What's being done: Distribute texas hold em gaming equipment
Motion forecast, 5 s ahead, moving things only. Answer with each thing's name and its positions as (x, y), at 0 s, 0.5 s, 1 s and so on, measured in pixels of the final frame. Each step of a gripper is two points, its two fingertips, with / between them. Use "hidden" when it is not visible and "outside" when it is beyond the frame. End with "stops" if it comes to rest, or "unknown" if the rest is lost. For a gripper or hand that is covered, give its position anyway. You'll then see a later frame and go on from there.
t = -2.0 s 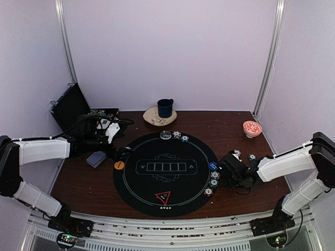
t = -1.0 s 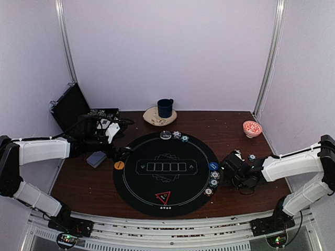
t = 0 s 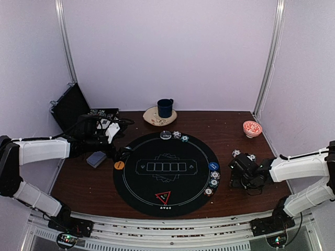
right gripper: (233, 178)/(232, 186) (231, 178)/(231, 184) (231, 177)/(230, 183) (230, 177)/(230, 183) (230, 177)/(230, 183) (230, 176)/(230, 183) (226, 171)/(225, 178) (224, 171)/(224, 179) (224, 175)/(223, 181) (224, 177)/(223, 183) (225, 177)/(224, 182)

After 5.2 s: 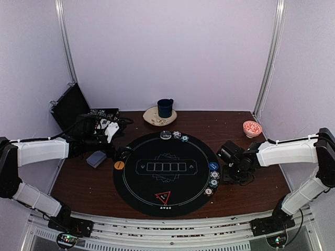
right gripper: (226, 177)/(225, 182) (218, 182)/(218, 186) (207, 188)/(207, 193) (207, 189)/(207, 194) (213, 181)/(213, 188) (230, 165)/(229, 173) (239, 161)/(239, 168) (242, 165)/(241, 171) stops

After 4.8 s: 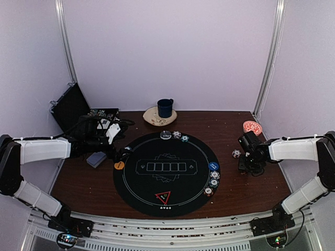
right gripper: (243, 166)/(242, 171) (243, 167)/(242, 172) (243, 166)/(243, 171) (227, 149)/(227, 153) (201, 138)/(201, 143) (192, 138)/(192, 142) (192, 138)/(192, 143) (192, 138)/(192, 142) (194, 137)/(194, 143) (196, 139)/(196, 146) (195, 139)/(195, 147)

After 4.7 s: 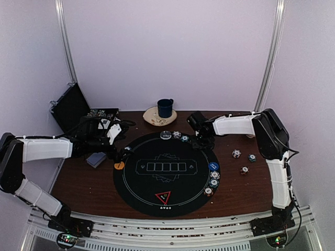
left gripper: (124, 160)/(132, 153) (124, 160)/(132, 153) (124, 160)/(132, 153) (124, 160)/(132, 153) (124, 160)/(132, 153) (124, 160)/(132, 153) (124, 160)/(132, 153) (124, 160)/(132, 153) (124, 160)/(132, 153) (123, 158)/(131, 151) (119, 155)/(128, 146)
right gripper: (196, 140)/(196, 147) (195, 139)/(195, 146) (207, 140)/(207, 148) (229, 151)/(228, 159) (241, 160)/(240, 167) (243, 164)/(242, 170) (242, 167)/(242, 172) (242, 167)/(242, 172) (239, 162)/(238, 167) (219, 155)/(219, 160) (184, 154)/(184, 159)

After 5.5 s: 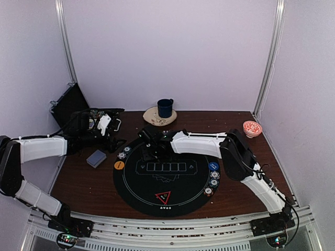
red and black poker chip: hidden hidden (150, 155) (150, 155) hidden hidden hidden hidden (149, 155) (146, 150) (139, 142)
left gripper: (115, 151)/(126, 141) (121, 153)/(132, 145) (130, 155)/(141, 150) (144, 158)/(151, 154) (148, 159)/(153, 155) (148, 159)/(153, 154) (148, 158)/(152, 153) (148, 158)/(152, 153) (148, 157)/(151, 152) (145, 152)/(149, 147) (137, 144)/(141, 140)
right gripper: (149, 153)/(149, 158) (165, 151)/(165, 160) (194, 149)/(195, 162) (198, 148)/(199, 160) (200, 145)/(201, 157) (202, 143)/(203, 155) stops

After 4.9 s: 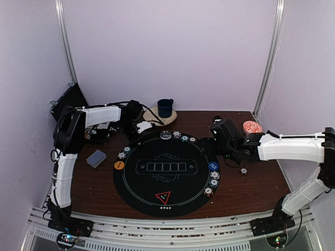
left gripper: (138, 144)/(141, 140) (134, 145)/(138, 140) (133, 145)/(136, 141) (132, 146)/(136, 141) (131, 146)/(137, 142) (130, 145)/(138, 139) (127, 128)/(136, 124) (98, 138)/(108, 131) (87, 149)/(97, 144) (93, 157)/(101, 154) (93, 161)/(100, 159)
right gripper: (203, 142)/(204, 155) (203, 142)/(204, 155) (203, 142)/(204, 155) (203, 142)/(204, 155) (202, 143)/(203, 155) (202, 143)/(203, 156) (201, 144)/(202, 157) (196, 148)/(197, 161) (188, 154)/(190, 167) stops

